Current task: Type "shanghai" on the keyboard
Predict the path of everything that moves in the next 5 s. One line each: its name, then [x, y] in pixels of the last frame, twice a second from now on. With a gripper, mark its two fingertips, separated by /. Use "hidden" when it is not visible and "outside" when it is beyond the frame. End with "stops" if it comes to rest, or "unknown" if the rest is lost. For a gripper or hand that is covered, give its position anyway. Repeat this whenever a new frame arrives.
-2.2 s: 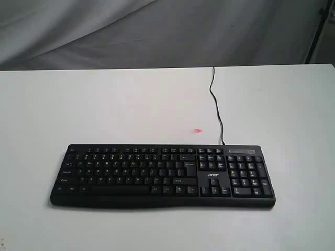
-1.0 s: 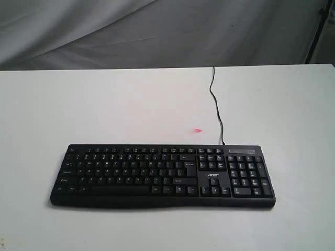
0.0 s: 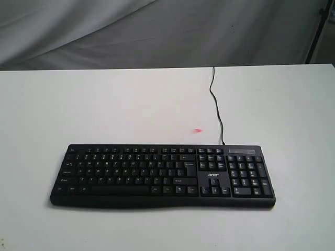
robot's right gripper: outside outside outside outside outside [236, 62]/[236, 62] [194, 111]/[194, 111] [170, 123]/[170, 123] [107, 159]/[107, 159] [61, 157]/[61, 157] [74, 164]/[74, 164]

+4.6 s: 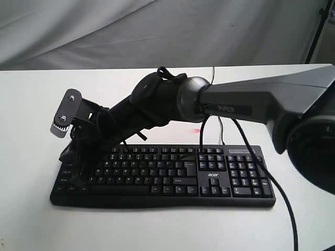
robot's right gripper: [64, 161]/[64, 161] [75, 163]/[75, 163] [80, 167]/[80, 167] [82, 168]/[82, 168] [82, 170]/[82, 170] [83, 171]/[83, 171] [84, 171]/[84, 171] [84, 171]/[84, 171] [86, 173]/[86, 173] [79, 160]/[79, 160] [101, 160]/[101, 160]

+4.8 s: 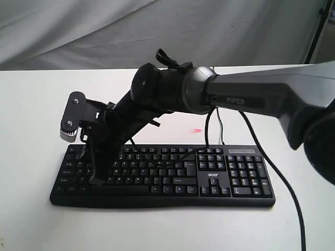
robot's right gripper: [86, 161]/[86, 161] [106, 155]/[106, 155] [124, 168]/[124, 168] [119, 165]/[119, 165] [121, 168]/[121, 168] [120, 171]/[120, 171] [120, 171]/[120, 171] [121, 173]/[121, 173] [119, 169]/[119, 169] [103, 167]/[103, 167] [69, 159]/[69, 159]

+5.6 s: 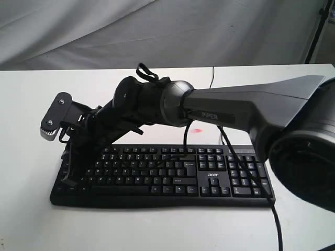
robot's right gripper: [66, 160]/[66, 160] [72, 163]/[72, 163] [74, 167]/[74, 167] [77, 169]/[77, 169] [78, 172]/[78, 172] [78, 173]/[78, 173] [72, 160]/[72, 160] [101, 133]/[101, 133] [123, 163]/[123, 163] [124, 175]/[124, 175] [124, 179]/[124, 179]

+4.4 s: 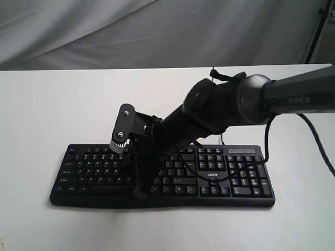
robot's right gripper: [124, 172]/[124, 172] [124, 179]/[124, 179] [124, 179]/[124, 179] [125, 181]/[125, 181] [121, 176]/[121, 176] [107, 162]/[107, 162] [109, 168]/[109, 168] [110, 168]/[110, 168] [110, 168]/[110, 168] [111, 168]/[111, 168] [112, 172]/[112, 172]

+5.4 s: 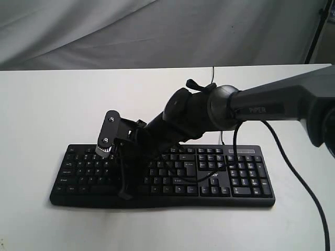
robot's right gripper: [113, 174]/[113, 174] [111, 167]/[111, 167] [118, 167]/[118, 167] [119, 167]/[119, 167] [119, 167]/[119, 167] [121, 170]/[121, 170] [121, 170]/[121, 170] [122, 171]/[122, 171] [115, 168]/[115, 168] [69, 162]/[69, 162] [72, 166]/[72, 166]

